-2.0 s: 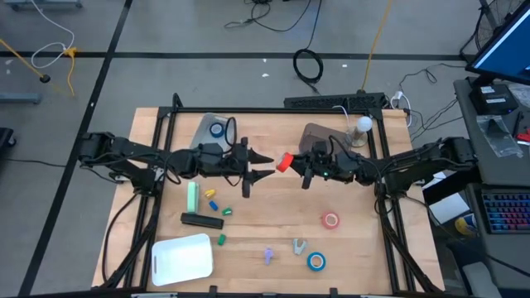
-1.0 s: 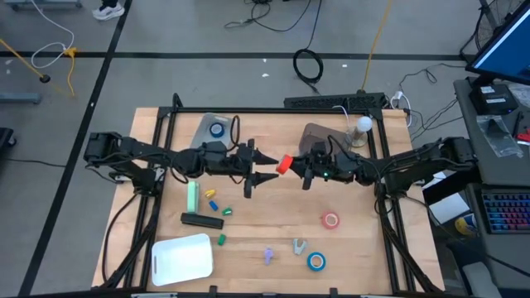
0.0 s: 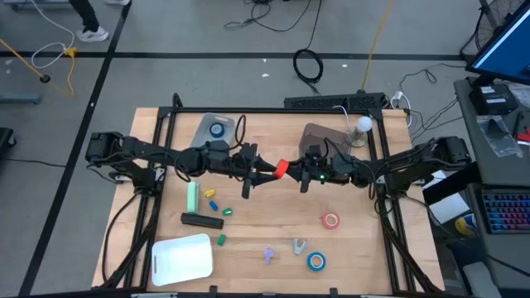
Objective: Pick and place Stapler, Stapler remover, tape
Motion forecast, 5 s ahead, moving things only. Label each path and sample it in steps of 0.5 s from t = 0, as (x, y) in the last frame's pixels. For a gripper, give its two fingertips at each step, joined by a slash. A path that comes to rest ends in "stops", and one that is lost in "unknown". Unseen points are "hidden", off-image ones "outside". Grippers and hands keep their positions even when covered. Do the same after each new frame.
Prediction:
red tape roll: (281, 169) (281, 171) (254, 158) (229, 146) hidden hidden hidden hidden hidden (211, 142) hidden
robot's left gripper: (278, 173)/(278, 180) (277, 179)/(277, 181) (267, 173)/(267, 175) (226, 146)/(227, 147) (214, 142)/(215, 144) (211, 147)/(212, 148) (212, 145)/(214, 147) (213, 144)/(215, 147) (211, 142)/(216, 148) (220, 135)/(225, 140) (226, 134)/(230, 140)
robot's right gripper: (279, 164)/(279, 163) (278, 167)/(279, 166) (287, 200)/(285, 197) (290, 199)/(289, 196) (289, 195)/(288, 193) (289, 195)/(288, 192) (288, 193)/(287, 191) (288, 194)/(287, 191) (288, 194)/(287, 191) (290, 196)/(288, 193) (295, 188)/(293, 184)

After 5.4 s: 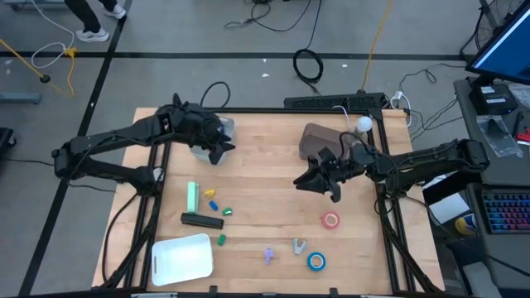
pink tape roll: (330, 220) (330, 220) (330, 220) (330, 220) (330, 220) (330, 220) (330, 220) (331, 218) (312, 213) (298, 175) (295, 168)
robot's left gripper: (231, 140)/(235, 147) (238, 143)/(240, 151) (243, 147)/(244, 157) (244, 149)/(244, 159) (244, 149)/(244, 159) (244, 149)/(244, 159) (244, 149)/(244, 159) (244, 149)/(244, 159) (250, 146)/(250, 155) (271, 163)/(271, 171) (287, 173)/(285, 181)
robot's right gripper: (296, 186)/(294, 183) (312, 204)/(311, 199) (336, 210)/(338, 206) (336, 215)/(337, 211) (338, 215)/(343, 209) (336, 218)/(341, 211) (334, 219)/(340, 212) (338, 216)/(340, 214) (310, 211)/(311, 210) (292, 168)/(293, 167) (291, 164)/(291, 163)

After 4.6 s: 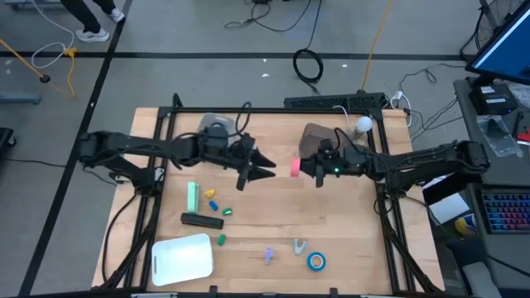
pink tape roll: (295, 167) (295, 168) (294, 170) (294, 170) (293, 166) (289, 163) (290, 162) (278, 167) (263, 170) hidden hidden
robot's left gripper: (276, 165)/(275, 174) (288, 174)/(286, 182) (289, 171)/(287, 179) (287, 169)/(286, 176) (289, 167)/(287, 174) (289, 166)/(288, 173) (289, 170)/(289, 171) (282, 180)/(282, 181) (246, 164)/(247, 165) (221, 133)/(222, 135) (220, 130)/(221, 131)
robot's right gripper: (292, 164)/(292, 163) (291, 163)/(291, 162) (291, 163)/(291, 162) (290, 167)/(291, 166) (291, 162)/(291, 161) (285, 159)/(286, 159) (285, 159)/(286, 158) (286, 175)/(286, 172) (291, 192)/(290, 188) (291, 191)/(290, 187) (289, 188)/(289, 184)

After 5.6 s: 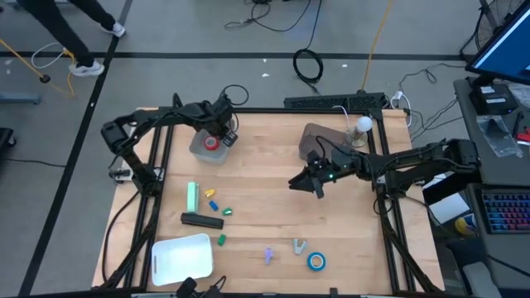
robot's left gripper: (223, 133)/(224, 134) (223, 133)/(225, 134) (221, 128)/(227, 133) (227, 127)/(232, 132) (245, 153)/(246, 161) (243, 155)/(243, 164) (221, 164)/(220, 171) (217, 165)/(216, 173) stops
robot's right gripper: (289, 186)/(289, 183) (289, 186)/(289, 183) (289, 186)/(289, 183) (289, 187)/(289, 183) (291, 193)/(289, 189) (302, 218)/(298, 214) (305, 230)/(302, 225) (325, 250)/(326, 245) (331, 263)/(333, 257) (325, 261)/(327, 255) (319, 259)/(324, 250)

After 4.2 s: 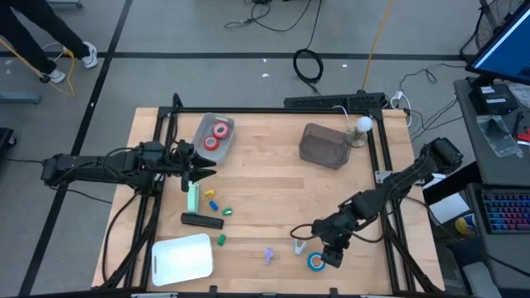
light blue tape roll: (316, 262) (316, 262) (316, 262) (316, 262) (316, 262) hidden hidden hidden hidden (275, 161) (266, 162)
robot's left gripper: (217, 164)/(216, 172) (217, 165)/(216, 172) (217, 165)/(216, 172) (217, 165)/(216, 172) (217, 164)/(216, 171) (217, 163)/(216, 171) (217, 163)/(216, 171) (217, 163)/(216, 171) (217, 166)/(216, 172) (230, 169)/(227, 178) (246, 164)/(244, 174)
robot's right gripper: (329, 264)/(331, 258) (323, 260)/(326, 253) (314, 261)/(320, 251) (323, 261)/(329, 250) (320, 259)/(326, 247) (319, 260)/(325, 248) (317, 258)/(324, 247) (321, 251)/(324, 246) (313, 227)/(313, 226) (281, 163)/(282, 162) (266, 158)/(267, 157)

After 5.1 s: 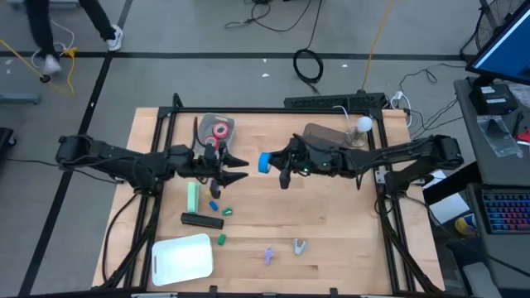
light blue tape roll: (264, 162) (264, 162) (264, 163) (260, 162) (258, 166) (252, 161) (245, 156) (214, 146) (211, 139) (218, 142) (218, 143)
robot's left gripper: (249, 164)/(248, 174) (260, 165)/(260, 175) (262, 163)/(261, 174) (263, 164)/(262, 174) (263, 173)/(262, 178) (261, 179)/(261, 180) (250, 162)/(251, 163) (217, 150)/(218, 151) (214, 144)/(215, 145) (221, 147)/(222, 148) (220, 146)/(223, 149)
robot's right gripper: (265, 157)/(266, 156) (265, 156)/(265, 155) (265, 157)/(266, 155) (260, 158)/(260, 156) (259, 160)/(260, 159) (263, 175)/(263, 170) (285, 182)/(286, 176) stops

